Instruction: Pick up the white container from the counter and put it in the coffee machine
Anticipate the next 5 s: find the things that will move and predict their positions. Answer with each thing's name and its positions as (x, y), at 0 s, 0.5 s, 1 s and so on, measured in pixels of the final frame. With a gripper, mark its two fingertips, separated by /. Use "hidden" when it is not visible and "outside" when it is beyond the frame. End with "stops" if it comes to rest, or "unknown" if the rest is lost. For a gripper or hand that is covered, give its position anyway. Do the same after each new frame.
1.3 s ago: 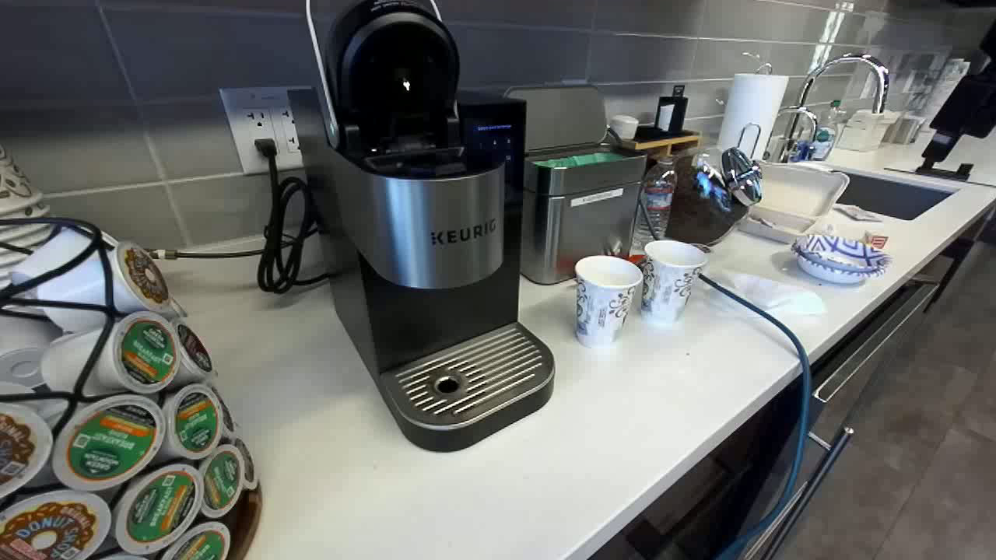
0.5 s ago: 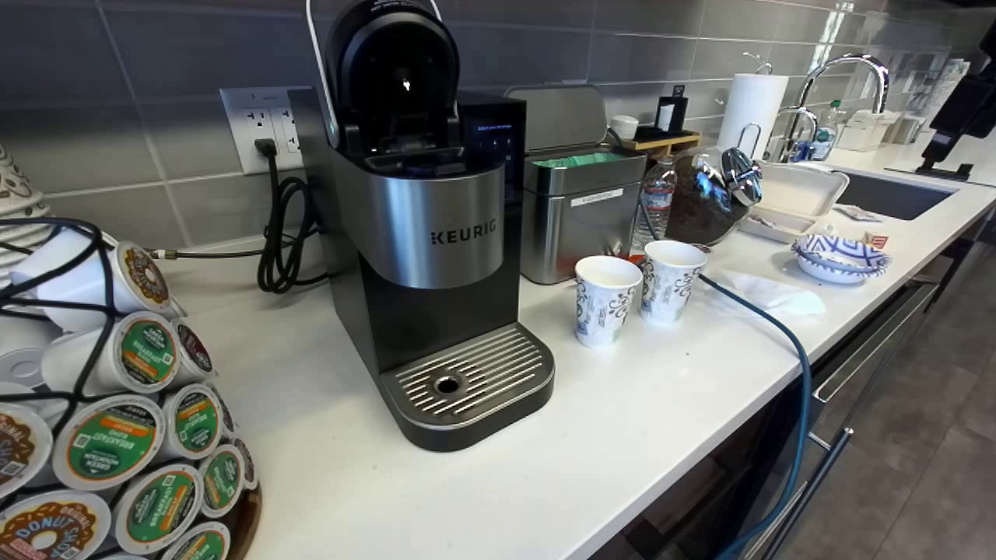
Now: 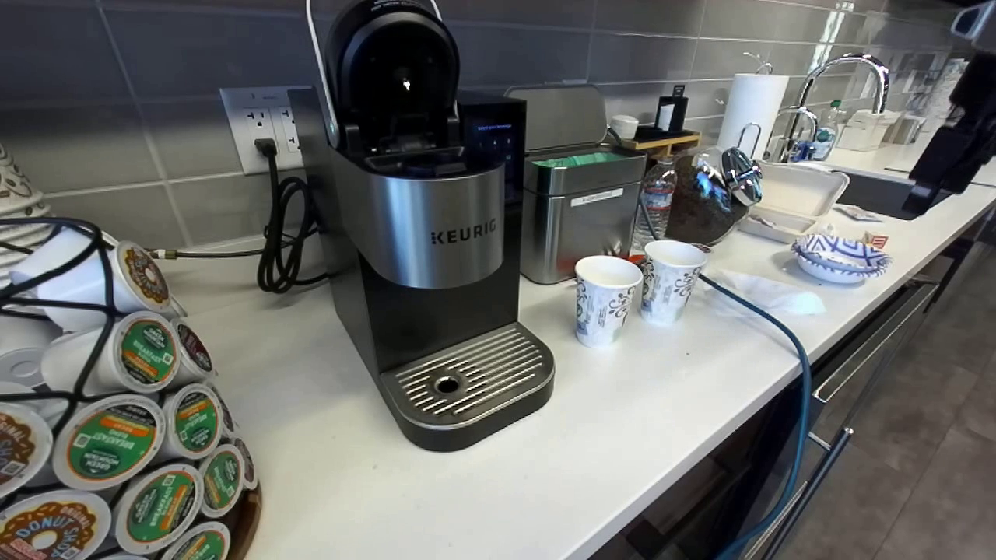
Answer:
white coffee pod: (694, 261) (694, 261) (694, 261) (694, 261) (694, 261) (694, 261) (694, 261) (694, 261) (693, 261) (691, 260) (706, 211)
black robot gripper: (907, 212)/(918, 207) (852, 237)/(860, 227) (797, 262)/(803, 247) (752, 279)/(755, 260) (746, 266)/(749, 247) (732, 261)/(729, 242) (712, 259)/(699, 242) (696, 258)/(676, 243) (697, 256)/(679, 243) (699, 254)/(683, 244) (714, 201)/(701, 192)

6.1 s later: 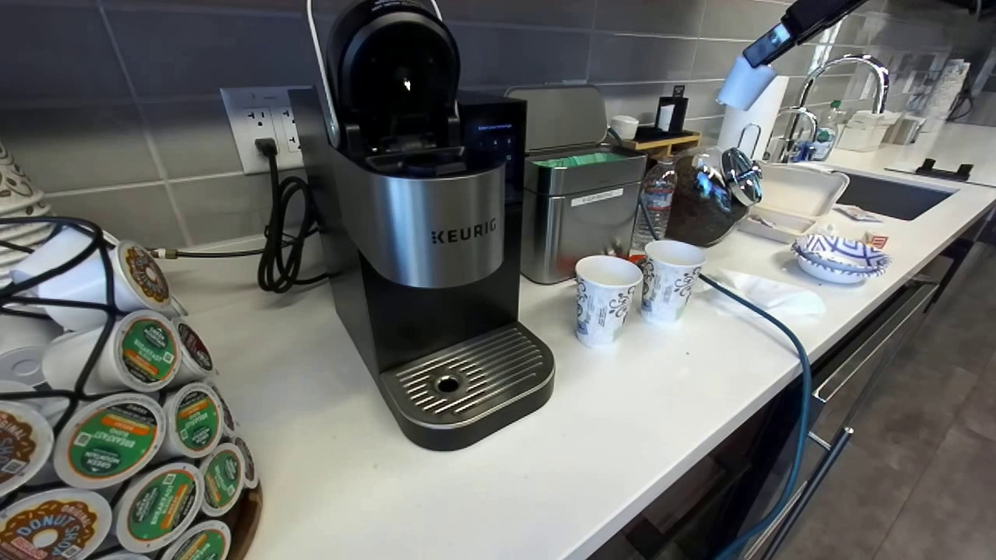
white coffee pod: (745, 82) (750, 84) hidden (601, 0) (633, 16) (637, 1) (632, 53) (535, 53) (460, 74) (429, 95) (426, 115)
black robot gripper: (753, 61)/(747, 53) (758, 64)/(752, 56) outside outside outside outside (608, 12)/(655, 0) (500, 12)/(566, 3) (419, 34)/(488, 28) (388, 59)/(458, 54) (389, 86)/(458, 79)

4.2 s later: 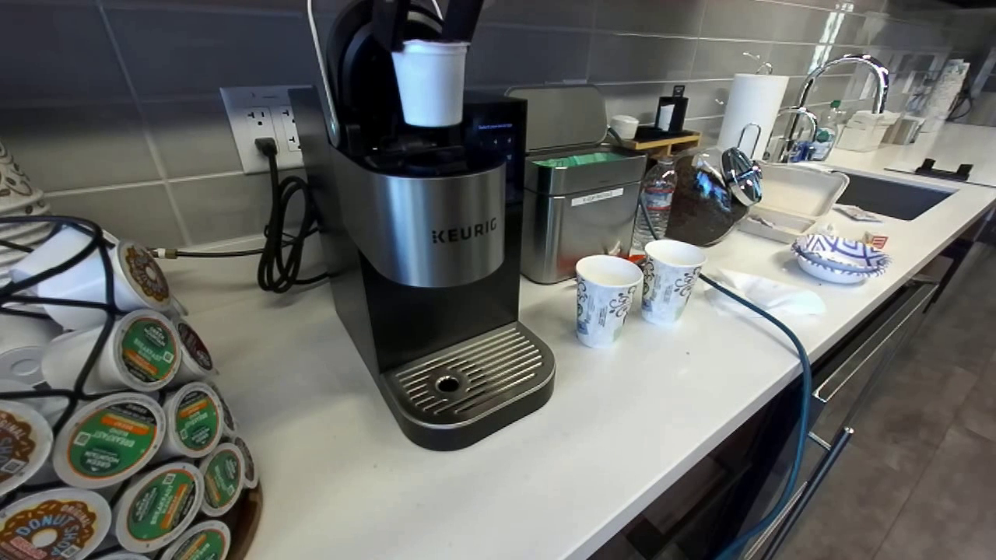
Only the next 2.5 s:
white coffee pod: (431, 82) (428, 103) (428, 126) (430, 155) (435, 165) (436, 166)
black robot gripper: (388, 44)/(458, 39) (388, 70)/(458, 64) (387, 98)/(460, 90) (381, 129)/(467, 116) (418, 41)/(510, 41) outside

